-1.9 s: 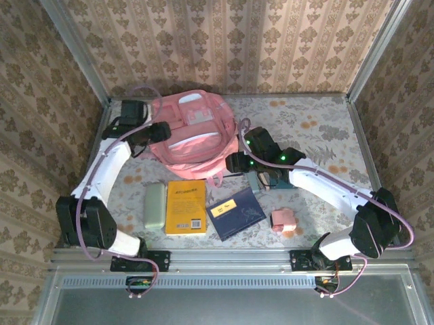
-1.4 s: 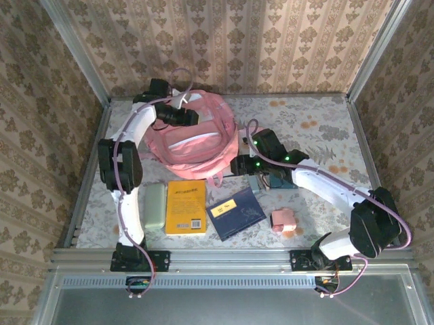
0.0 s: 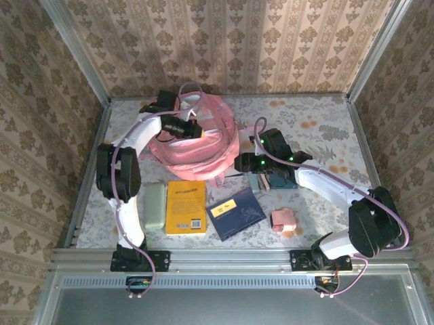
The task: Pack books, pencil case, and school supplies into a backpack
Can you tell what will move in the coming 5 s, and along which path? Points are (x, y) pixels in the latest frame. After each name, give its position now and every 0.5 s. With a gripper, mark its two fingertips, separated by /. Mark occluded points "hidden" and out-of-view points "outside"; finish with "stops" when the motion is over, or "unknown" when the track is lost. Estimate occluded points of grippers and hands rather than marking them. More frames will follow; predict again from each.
pink backpack: (192, 137) (169, 133) (156, 139) (165, 141) stops
pale green pencil case: (155, 206) (155, 206) (155, 206) (155, 206) (155, 206) (155, 206) (155, 205) (155, 203) (152, 198) (165, 180) (183, 166)
left gripper: (203, 136)/(203, 133) (159, 109)/(159, 106) (153, 108)/(153, 104) (172, 107)/(172, 100) (167, 118)/(166, 108) (152, 167)/(169, 156) (141, 205)/(170, 195) (143, 203)/(168, 195) (140, 199)/(163, 191) (155, 183)/(174, 174) (176, 170)/(191, 160)
right gripper: (235, 168)/(235, 158) (234, 167)/(234, 158) (232, 169)/(232, 159) (233, 171)/(233, 161) (243, 176)/(243, 167) (243, 184)/(243, 174) (243, 190)/(243, 181) (243, 190)/(242, 181) (240, 191)/(240, 181) (221, 191)/(220, 180) (199, 186)/(198, 176)

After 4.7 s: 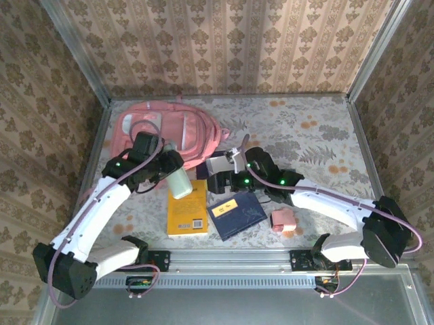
pink backpack: (165, 138) (165, 138) (165, 138) (165, 138) (165, 138) (166, 139) (167, 139) (169, 140) (177, 147) (177, 151) (175, 153)
pale green pencil case: (175, 171) (186, 163) (208, 158) (233, 152) (248, 148) (252, 149) (247, 148) (234, 140) (208, 129) (196, 133) (192, 135)
left gripper: (167, 175)/(183, 165) (179, 167)/(193, 158) (183, 150)/(191, 140) (186, 130)/(187, 120) (184, 124)/(188, 115) (183, 129)/(192, 123) (183, 128)/(186, 125) (174, 117)/(174, 113) (180, 119)/(180, 114) (199, 126)/(201, 117) (203, 130)/(206, 124)
right gripper: (209, 190)/(208, 179) (195, 184)/(194, 176) (210, 180)/(209, 173) (231, 176)/(231, 169) (244, 172)/(244, 165) (247, 172)/(247, 165) (243, 170)/(243, 163) (231, 161)/(231, 154) (207, 146)/(207, 139) (199, 151)/(199, 144) (195, 153)/(195, 147)

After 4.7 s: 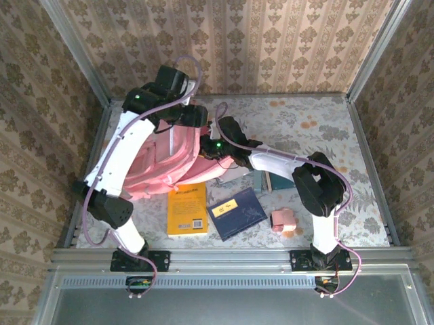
pink backpack: (176, 153) (174, 154) (173, 156) (172, 158) (175, 157) (174, 157) (170, 157) (167, 159) (167, 160) (169, 161) (171, 162)
pale green pencil case: (193, 135) (191, 135) (188, 140) (186, 145) hidden hidden hidden hidden hidden hidden hidden
left gripper: (205, 126)/(207, 117) (201, 132)/(205, 129) (189, 133)/(192, 129) (177, 133)/(180, 130) (176, 132)/(178, 129) (170, 132)/(172, 129) (161, 133)/(163, 129) (161, 135)/(163, 131) (174, 136)/(176, 133) (178, 141)/(180, 138) (180, 144)/(182, 141)
right gripper: (197, 153)/(197, 146) (195, 154)/(195, 147) (191, 157)/(191, 151) (188, 161)/(187, 154) (176, 168)/(175, 162) (168, 166)/(168, 155) (163, 161)/(163, 149) (182, 158)/(182, 146) (252, 170)/(252, 158) (258, 176)/(259, 165) (263, 180)/(264, 170)

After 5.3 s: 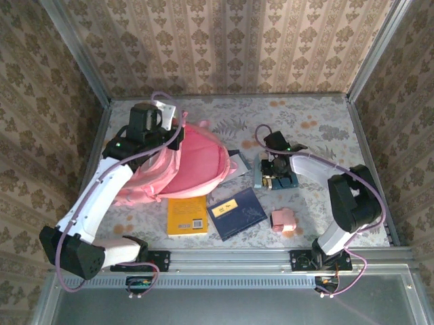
pink backpack: (171, 162) (175, 160) (182, 159) (184, 157) (183, 155) (183, 157) (178, 159) (173, 161) (170, 162) stops
light blue stapler: (262, 171) (251, 153) (214, 151) hidden hidden hidden hidden hidden hidden hidden hidden
yellow book: (187, 207) (187, 207) (189, 210) (191, 213) (194, 215) stops
left gripper: (180, 144)/(182, 141) (181, 136)/(183, 132) (183, 131)/(185, 128) (185, 127)/(186, 123) (185, 121)/(186, 118) (177, 125)/(179, 122) (172, 129)/(173, 125) (172, 130)/(173, 127) (173, 132)/(175, 129) stops
right gripper: (263, 179)/(264, 172) (254, 162)/(254, 155) (217, 157)/(216, 151) (190, 157)/(189, 150) (177, 155)/(176, 148) (172, 156)/(172, 144) (190, 151)/(190, 138) (234, 172)/(235, 159) (266, 200)/(273, 190) (271, 217)/(284, 214) (270, 211)/(282, 207)

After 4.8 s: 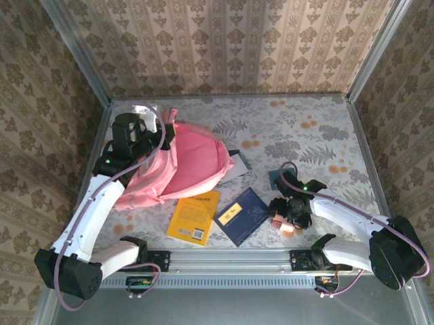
pink backpack: (170, 162) (170, 164) (175, 166) (180, 167) (182, 165) (184, 164) (184, 163) (179, 162) (167, 164) (168, 167) (170, 169)
pink pencil sharpener: (284, 221) (281, 199) (246, 179) (200, 163) hidden hidden hidden hidden hidden hidden hidden
left gripper: (174, 133)/(175, 130) (176, 136)/(177, 132) (178, 137)/(179, 133) (180, 136)/(181, 133) (180, 134)/(182, 130) (181, 131)/(182, 128) (178, 129)/(180, 126) (168, 126)/(170, 123) (163, 128)/(164, 125) (191, 143)/(192, 139) (204, 152)/(205, 149)
right gripper: (271, 219)/(285, 217) (269, 199)/(277, 193) (234, 180)/(238, 172) (188, 166)/(189, 156) (181, 163)/(182, 153) (174, 160)/(176, 150) (173, 155)/(174, 144) (180, 150)/(180, 137) (215, 151)/(214, 138) (254, 153)/(257, 140) (278, 160)/(285, 150)

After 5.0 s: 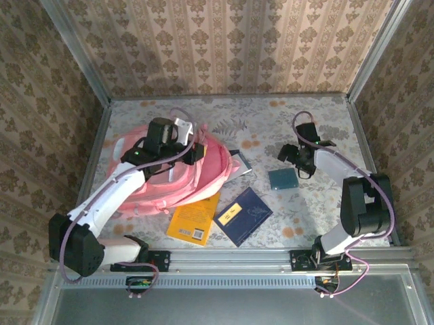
small teal wallet: (283, 179) (282, 179) (270, 177) (267, 175) (265, 174) (262, 173) (267, 165) (264, 157) (229, 152) (187, 160) hidden
left gripper: (204, 152)/(205, 149) (204, 154)/(205, 150) (204, 154)/(205, 150) (204, 154)/(205, 150) (204, 154)/(205, 150) (204, 154)/(205, 150) (203, 153)/(204, 150) (197, 152)/(198, 148) (177, 149)/(178, 146) (170, 148)/(172, 145) (169, 146)/(170, 143)
right gripper: (278, 160)/(285, 150) (276, 172)/(284, 169) (268, 177)/(275, 180) (267, 176)/(276, 180) (267, 174)/(276, 181) (267, 172)/(277, 181) (270, 166)/(275, 168) (266, 160)/(267, 157) (231, 155)/(231, 151) (190, 162)/(191, 159) (162, 163)/(163, 159)

